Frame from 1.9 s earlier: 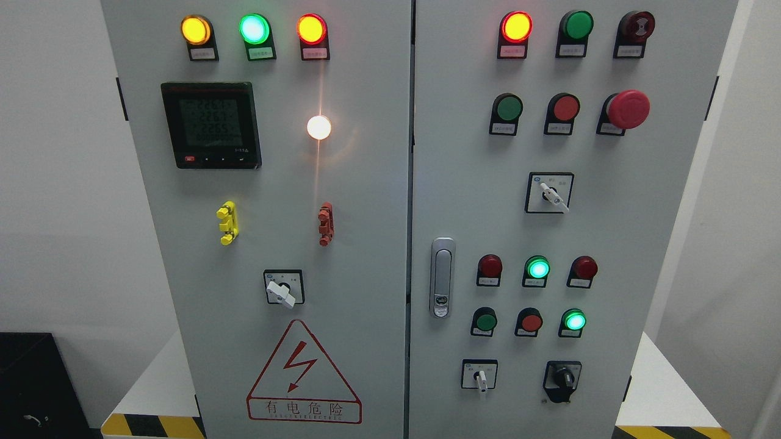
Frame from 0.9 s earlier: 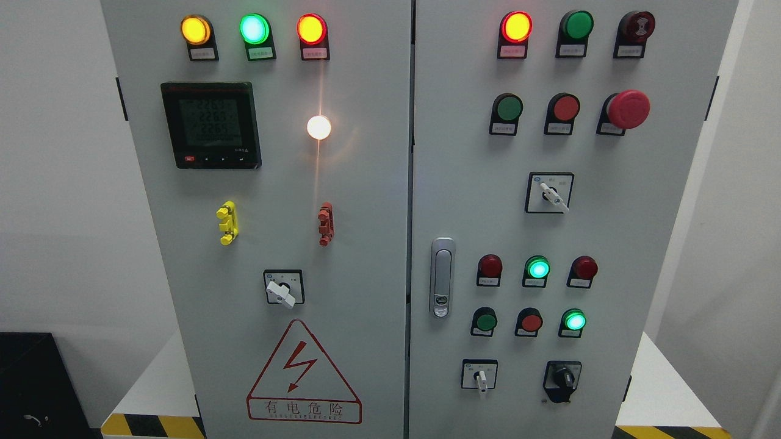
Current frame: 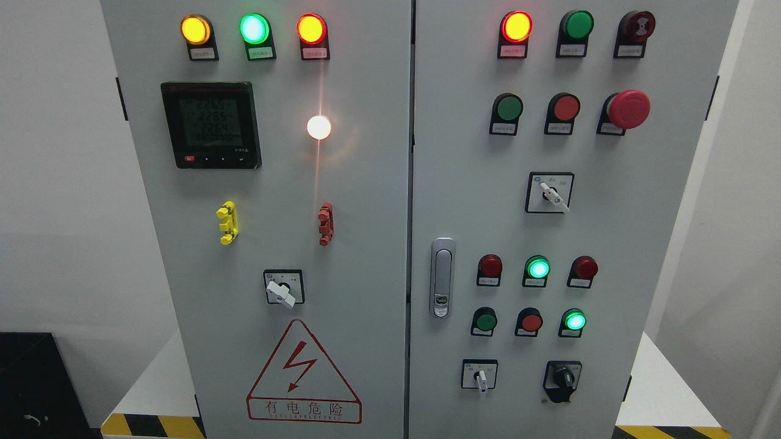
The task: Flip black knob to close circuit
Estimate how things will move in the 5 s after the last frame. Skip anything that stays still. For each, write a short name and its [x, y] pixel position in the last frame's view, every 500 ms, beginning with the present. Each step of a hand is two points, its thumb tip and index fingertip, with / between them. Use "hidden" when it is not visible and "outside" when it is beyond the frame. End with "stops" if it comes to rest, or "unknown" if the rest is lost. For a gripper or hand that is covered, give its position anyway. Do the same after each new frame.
right robot hand: outside outside outside outside outside outside [530, 425]/[579, 419] [538, 408]/[585, 403] [542, 398]/[589, 394] [547, 391]/[595, 388] [550, 392]/[600, 389]

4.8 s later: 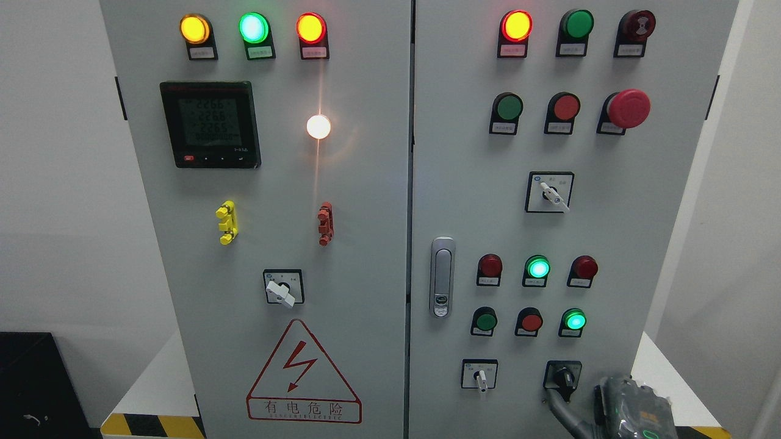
right robot hand: [550, 391]/[599, 389] [550, 393]/[600, 390] [550, 393]/[600, 390] [551, 393]/[601, 390] [557, 394]/[606, 390] [563, 396]/[612, 389] [570, 398]/[619, 389] [571, 398]/[621, 388] [570, 396]/[618, 388] [563, 399]/[611, 392] [556, 403]/[604, 398]

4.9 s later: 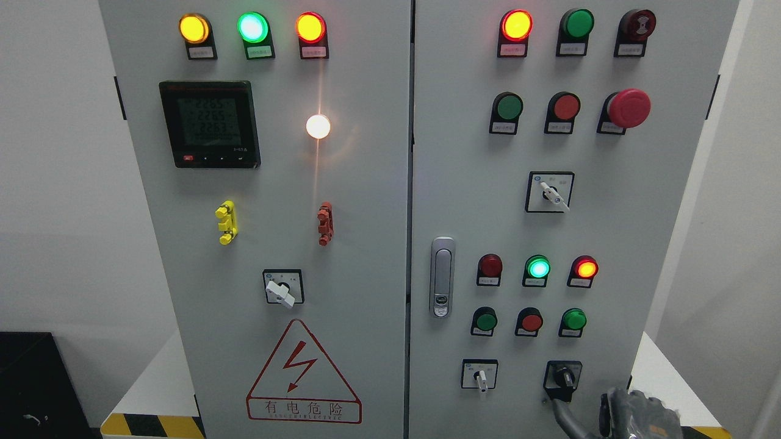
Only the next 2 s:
right robot hand: [558, 401]/[605, 396] [548, 413]/[598, 407] [536, 424]/[576, 425] [530, 438]/[570, 438] outside

